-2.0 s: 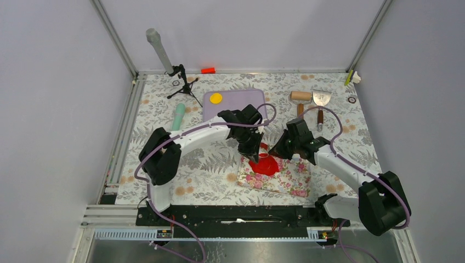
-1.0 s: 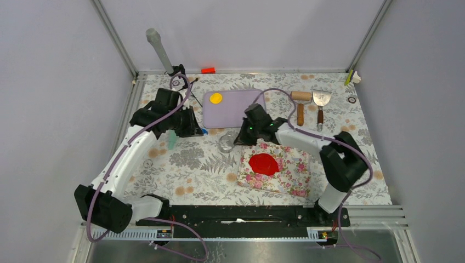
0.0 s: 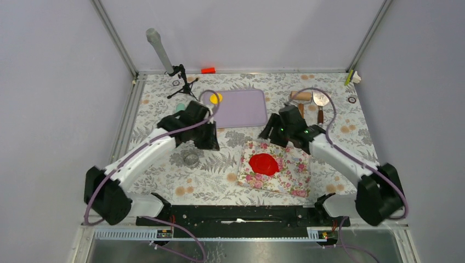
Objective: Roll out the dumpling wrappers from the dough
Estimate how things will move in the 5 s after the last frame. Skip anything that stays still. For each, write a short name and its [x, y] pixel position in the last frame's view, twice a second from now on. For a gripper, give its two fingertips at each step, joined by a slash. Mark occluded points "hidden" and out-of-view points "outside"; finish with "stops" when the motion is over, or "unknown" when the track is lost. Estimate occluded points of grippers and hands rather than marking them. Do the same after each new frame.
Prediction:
robot's left gripper: [217, 149]/[219, 149] [228, 160]/[240, 162] [232, 164]/[241, 166] [233, 162]/[242, 164] [234, 161]/[242, 164] [235, 161]/[243, 163] stops
robot's right gripper: [259, 136]/[270, 141] [276, 167]/[276, 167] [270, 164]/[270, 164] [270, 170]/[270, 170] [268, 170]/[268, 170] [272, 171]/[272, 171] [274, 168]/[274, 168] [276, 163]/[276, 163] [274, 156]/[274, 156] stops

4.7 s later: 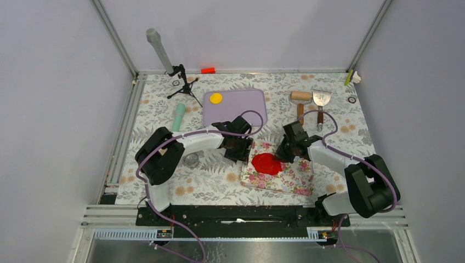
robot's right gripper: [274, 158]/[274, 158] [276, 159]/[276, 159] [278, 160]/[278, 160] [281, 161]/[281, 161] [280, 158]/[280, 158] [279, 160]/[279, 160] [279, 166]/[279, 166] [279, 166]/[279, 166] [279, 165]/[279, 165] [284, 159]/[284, 159] [281, 163]/[281, 163]

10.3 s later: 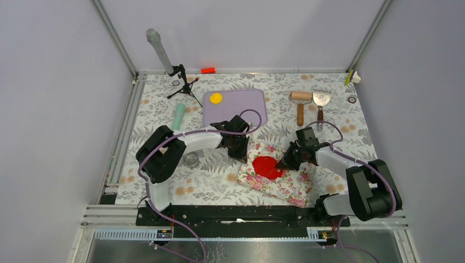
small red dough scrap: [280, 173] [280, 173] [280, 174] [279, 176] [278, 177] [279, 176] [281, 176] [281, 178] [279, 180] [276, 179] [270, 183]
robot's right gripper: [276, 167]/[276, 167] [275, 169]/[275, 169] [275, 172]/[275, 172] [274, 174]/[274, 174] [277, 174]/[277, 174] [282, 171]/[283, 171] [288, 171]/[289, 171] [281, 175]/[281, 175] [274, 174]/[274, 174] [270, 177]/[271, 177] [262, 179]/[263, 180]

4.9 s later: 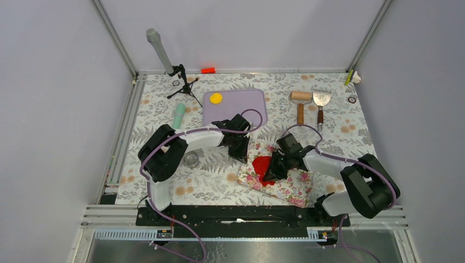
flattened red dough: [264, 168] [264, 168] [264, 167] [264, 167] [263, 166] [263, 166] [260, 166] [254, 167] stops
robot's left gripper: [245, 163]/[246, 163] [245, 163]/[246, 163] [245, 163]/[246, 163] [245, 163]/[246, 163] [245, 163]/[246, 163] [245, 163]/[246, 163] [241, 163]/[243, 164] [231, 166]/[237, 167] [227, 161]/[237, 164] [256, 182]/[260, 185] [258, 185]/[260, 186]
robot's right gripper: [263, 179]/[263, 180] [264, 178]/[264, 179] [267, 179]/[267, 179] [264, 177]/[264, 177] [255, 171]/[255, 171] [260, 173]/[260, 173] [264, 179]/[264, 179] [258, 176]/[258, 176] [266, 174]/[266, 174] [283, 167]/[283, 167] [287, 171]/[287, 171]

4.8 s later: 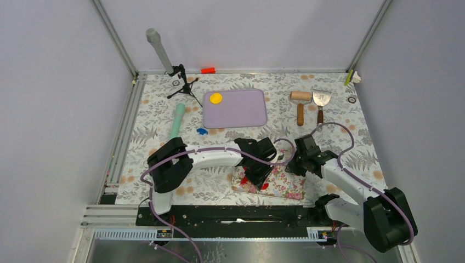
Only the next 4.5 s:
floral tray: [270, 172] [270, 172] [270, 172] [270, 164] [270, 155] [264, 157] [263, 159] [262, 162] [259, 165] [257, 169]
flattened red dough: [254, 167] [255, 167] [255, 167] [258, 156] [260, 146] [256, 147] [254, 148] [251, 151] [247, 155] [245, 160]
small red dough scrap: [264, 186] [264, 186] [264, 186] [262, 172] [260, 158] [257, 159] [256, 161] [254, 164] [252, 168] [251, 173]
robot's left gripper: [259, 187]/[260, 188] [252, 180]/[254, 181] [250, 177]/[251, 178] [247, 173]/[249, 174] [244, 164]/[249, 166] [238, 151]/[244, 153] [234, 149]/[241, 151] [223, 140]/[234, 142] [223, 144]/[234, 145] [223, 145]/[234, 147]
robot's right gripper: [286, 169]/[286, 169] [294, 169]/[294, 169] [301, 158]/[312, 165] [300, 171]/[301, 171] [298, 169]/[298, 169] [295, 170]/[296, 171] [288, 144]/[297, 148] [272, 128]/[281, 126] [257, 136]/[262, 134] [258, 133]/[265, 129]

